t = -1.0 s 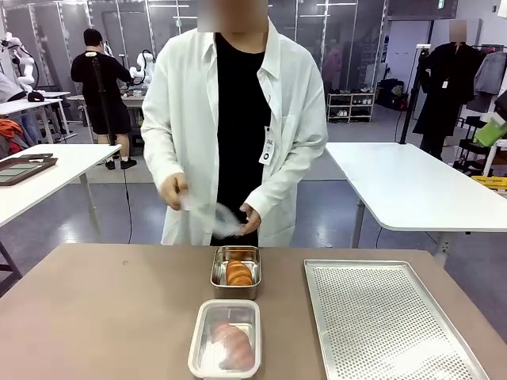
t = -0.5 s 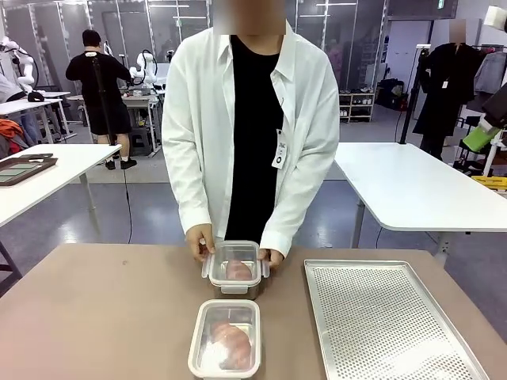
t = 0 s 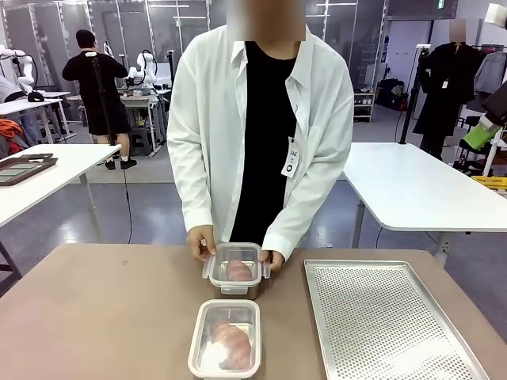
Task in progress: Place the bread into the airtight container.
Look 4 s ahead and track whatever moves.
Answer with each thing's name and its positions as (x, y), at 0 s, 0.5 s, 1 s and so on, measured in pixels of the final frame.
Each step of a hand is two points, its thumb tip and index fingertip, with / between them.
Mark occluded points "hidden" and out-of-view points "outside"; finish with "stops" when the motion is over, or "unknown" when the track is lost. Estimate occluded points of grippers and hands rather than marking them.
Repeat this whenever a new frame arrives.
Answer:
human hand on the left: (214, 253)/(204, 260) (216, 255)/(206, 267) (217, 256)/(210, 266) (219, 260)/(211, 270) (223, 279)/(214, 289) (211, 270)/(202, 278) (188, 240)/(182, 244) outside (217, 245)/(212, 248)
human hand on the right: (260, 260)/(269, 268) (257, 258)/(265, 273) (257, 259)/(263, 277) (248, 257)/(261, 273) (235, 252)/(239, 267) (263, 238)/(269, 249) (302, 230)/(317, 237) (282, 245)/(293, 249) outside

